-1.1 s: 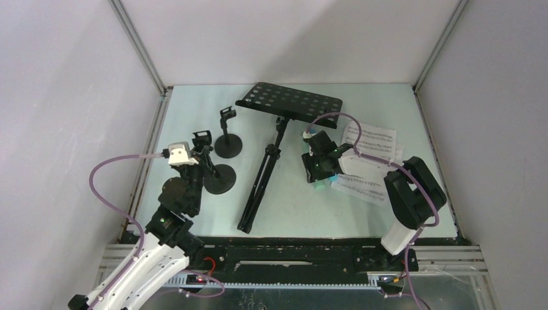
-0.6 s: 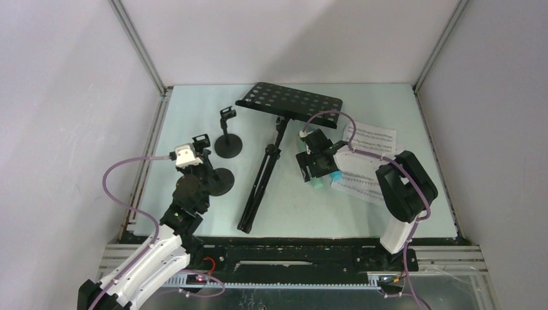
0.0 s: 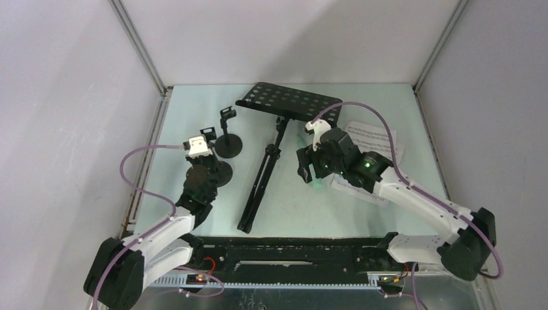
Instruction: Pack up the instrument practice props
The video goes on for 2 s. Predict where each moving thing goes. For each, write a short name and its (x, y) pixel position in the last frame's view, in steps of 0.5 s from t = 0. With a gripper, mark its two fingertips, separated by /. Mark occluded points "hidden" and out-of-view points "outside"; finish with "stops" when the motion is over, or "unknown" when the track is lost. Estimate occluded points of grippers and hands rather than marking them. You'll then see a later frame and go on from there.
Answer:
robot's left gripper: (205, 142)/(207, 141) (198, 143)/(222, 139) (198, 162)/(220, 152) (190, 168)/(213, 162) (176, 176)/(201, 171)
robot's right gripper: (300, 171)/(318, 161) (313, 178)/(332, 170) (319, 180)/(341, 176) (341, 169)/(365, 171) (367, 176)/(391, 173)

